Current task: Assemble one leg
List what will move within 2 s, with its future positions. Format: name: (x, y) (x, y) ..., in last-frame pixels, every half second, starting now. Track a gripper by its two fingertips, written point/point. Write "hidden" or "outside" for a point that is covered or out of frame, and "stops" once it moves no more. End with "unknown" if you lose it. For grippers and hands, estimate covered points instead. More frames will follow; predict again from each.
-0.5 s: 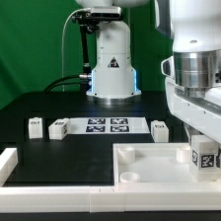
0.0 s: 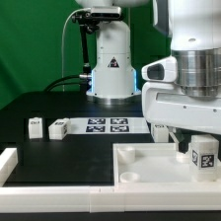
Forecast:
white square tabletop: (168, 167) (168, 167) (166, 167) (162, 166) (153, 163)
white table leg with tags: (204, 158) (204, 158) (202, 158) (198, 158) (191, 156)
gripper: (187, 152)/outside (183, 157)/outside (180, 159)/(219, 154) (190, 157)/(209, 156) (182, 154)/(200, 158)

